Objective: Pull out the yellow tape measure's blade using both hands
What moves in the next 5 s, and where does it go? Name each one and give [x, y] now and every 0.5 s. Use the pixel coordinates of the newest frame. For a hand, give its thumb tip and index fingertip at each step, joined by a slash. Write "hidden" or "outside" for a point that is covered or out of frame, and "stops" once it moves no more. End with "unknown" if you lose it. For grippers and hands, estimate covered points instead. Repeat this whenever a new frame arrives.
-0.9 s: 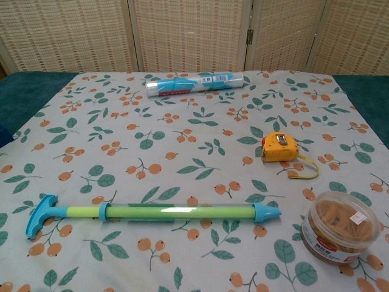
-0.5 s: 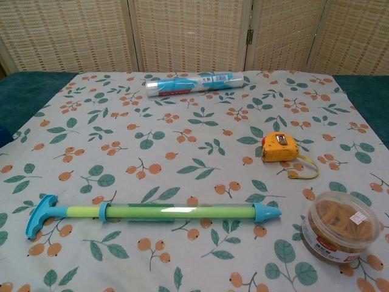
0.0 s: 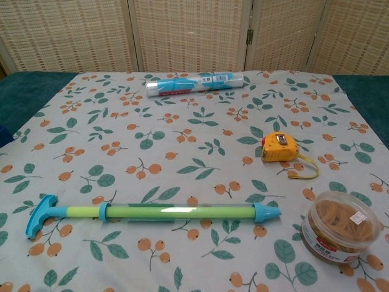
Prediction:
yellow tape measure: [281, 148] [281, 148] [281, 148] [281, 148] [279, 141] [271, 126] [231, 113] [205, 111] [191, 116] [184, 120] [179, 123]
left robot hand: outside outside outside outside outside outside [112, 102]/[131, 27] [139, 110]/[157, 39] [159, 117]/[176, 47] [172, 119]/[187, 51] [174, 121]/[188, 54]
right robot hand: outside [338, 139]/[309, 90] [295, 152]/[269, 111] [286, 161]/[263, 128] [280, 155]/[262, 127] [270, 140]/[257, 113] [227, 126]/[222, 96] [198, 124]/[196, 92] [184, 129]/[183, 96] [177, 133]/[175, 100] [173, 137]/[171, 103]

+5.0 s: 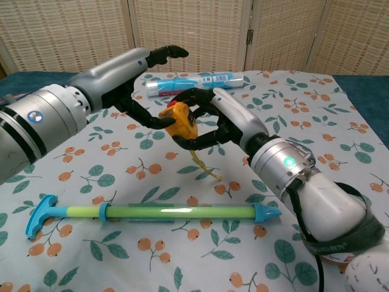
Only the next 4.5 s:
yellow tape measure: [179, 123] [179, 124] [182, 123] [182, 122] [182, 119] [183, 117] [196, 113] [225, 113] [259, 116] [277, 119]
left robot hand: [174, 121]/[188, 54] [174, 120]/[186, 57] [171, 112]/[182, 57] [167, 108]/[180, 69] [159, 106]/[167, 91] [157, 106]/[157, 99] [144, 91]/[144, 86] [111, 74]/[110, 68] [65, 62]/[62, 57] [36, 58]/[32, 54]
right robot hand: [173, 137]/[171, 103] [173, 138]/[171, 104] [174, 137]/[173, 103] [174, 136]/[173, 103] [176, 133]/[175, 100] [177, 131]/[176, 99] [192, 129]/[189, 97] [230, 132]/[224, 100] [284, 141]/[274, 109] [315, 147]/[305, 114]

